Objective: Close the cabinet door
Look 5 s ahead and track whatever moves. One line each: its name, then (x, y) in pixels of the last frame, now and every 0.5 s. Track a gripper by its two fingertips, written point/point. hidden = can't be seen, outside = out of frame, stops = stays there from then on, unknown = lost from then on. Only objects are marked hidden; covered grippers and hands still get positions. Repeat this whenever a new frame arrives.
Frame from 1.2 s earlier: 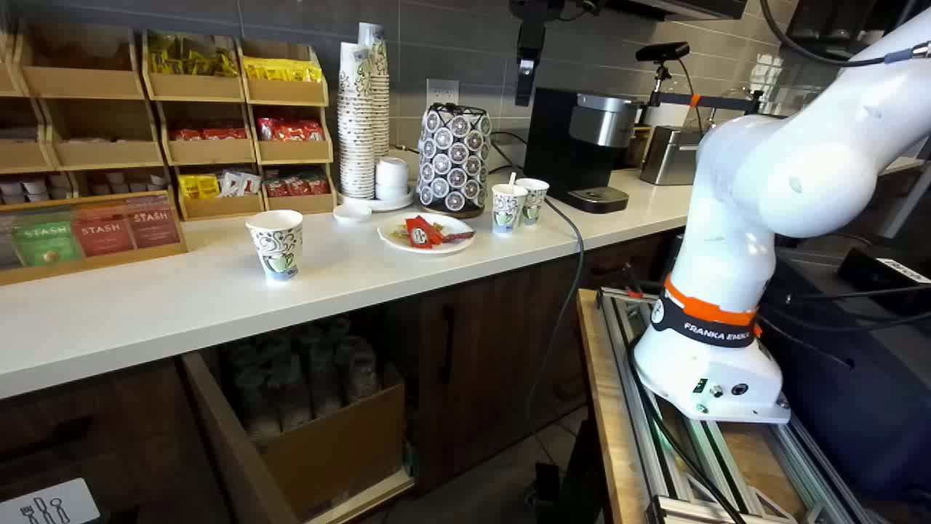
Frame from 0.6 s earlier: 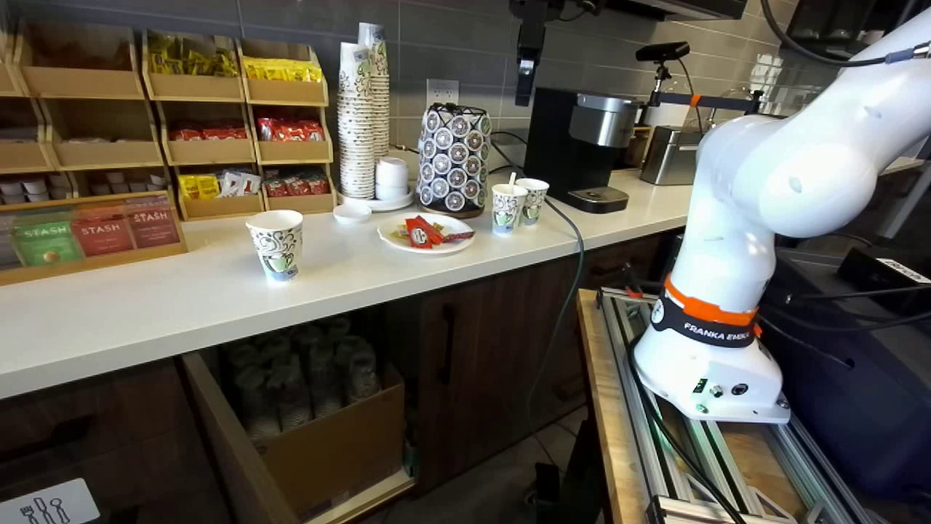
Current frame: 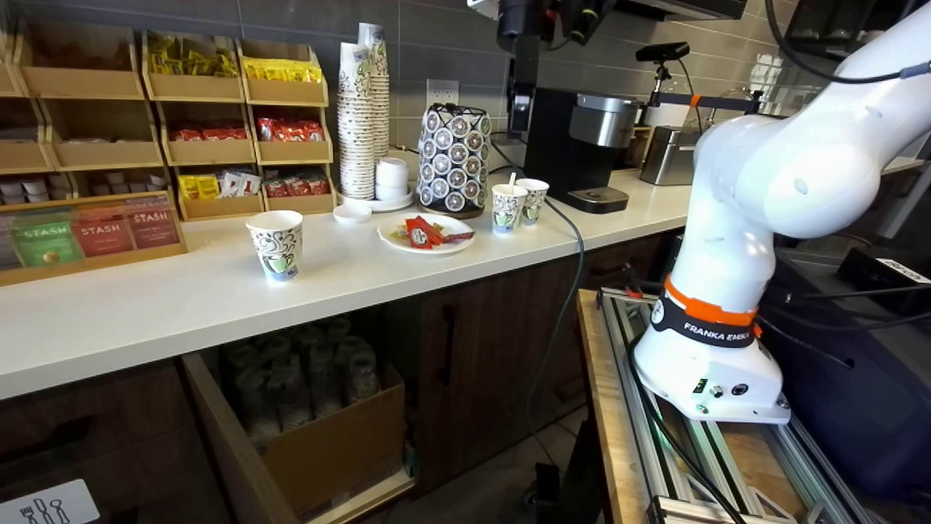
dark wooden cabinet door: (249, 475) (249, 475) (249, 475) (249, 475) (249, 475) (249, 475) (249, 475) (249, 475) (259, 479) (287, 474) (324, 461)
gripper: (512, 140)/(518, 133) (453, 216)/(453, 236) (374, 273)/(360, 318) (347, 309)/(327, 360) (343, 315)/(323, 368) (321, 374)/(303, 441) (275, 423)/(259, 472) (224, 488)/(223, 493) (246, 497)/(246, 498) (289, 439)/(288, 439) (349, 387)/(349, 387)

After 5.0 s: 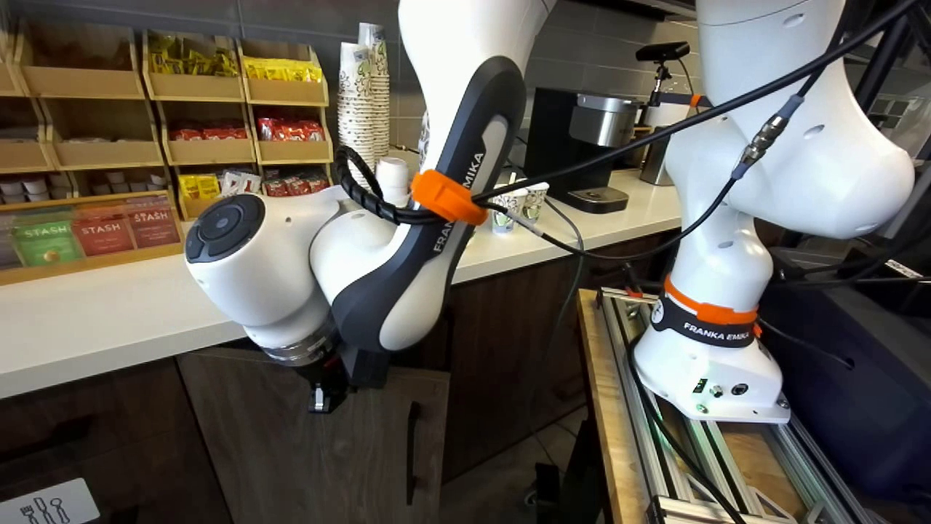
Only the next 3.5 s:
dark wooden cabinet door: (324, 461) (320, 437) (316, 428) (313, 421) stops
gripper: (349, 387)/(349, 387) (374, 356)/(374, 356) (372, 334)/(372, 334) (367, 351)/(367, 351) (335, 354)/(335, 363) (345, 312)/(332, 339) (389, 224)/(367, 242) (457, 152)/(433, 166)

